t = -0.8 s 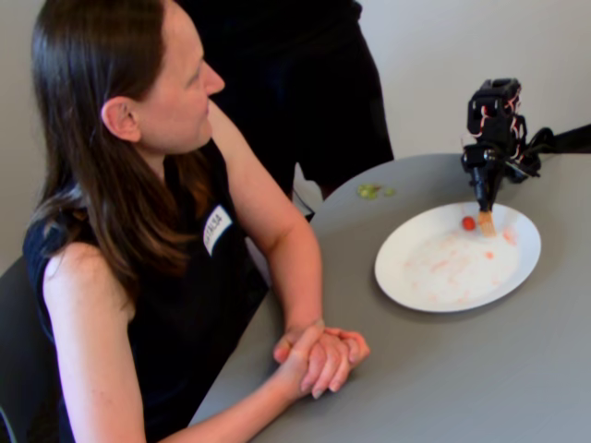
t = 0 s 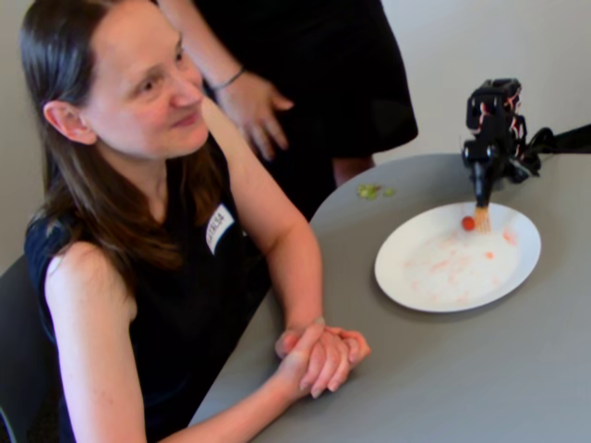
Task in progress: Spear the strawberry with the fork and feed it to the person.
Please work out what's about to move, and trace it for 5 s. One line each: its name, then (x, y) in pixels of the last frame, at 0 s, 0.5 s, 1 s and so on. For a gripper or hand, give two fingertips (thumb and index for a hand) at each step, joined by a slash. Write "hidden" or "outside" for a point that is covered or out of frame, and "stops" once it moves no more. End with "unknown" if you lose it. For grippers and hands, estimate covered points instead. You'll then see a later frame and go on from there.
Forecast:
small red strawberry: (468, 223) (468, 223) (468, 223) (468, 223) (468, 224) (467, 226) (467, 223) (382, 113) (303, 44) hidden hidden
small wooden fork: (482, 211) (476, 192) (467, 188) (461, 202) (464, 207) (464, 211) (464, 209) (390, 93) (323, 35) (301, 41) (278, 46)
black robot gripper: (480, 207)/(484, 206) (474, 189)/(478, 188) (465, 186)/(469, 185) (460, 201)/(463, 199) (462, 207)/(466, 205) (463, 210)/(466, 208) (463, 208)/(466, 206) (389, 88)/(394, 91) (323, 30)/(326, 39) (302, 36)/(305, 44) (280, 41)/(283, 49)
standing person's hand with bracelet: (293, 105)/(285, 148) (307, 99)/(296, 140) (314, 95)/(302, 134) (312, 94)/(300, 134) (315, 95)/(303, 134) (318, 93)/(305, 132) (319, 92)/(307, 131) (317, 93)/(305, 133) (319, 94)/(306, 133) (319, 93)/(305, 130) (320, 92)/(305, 127)

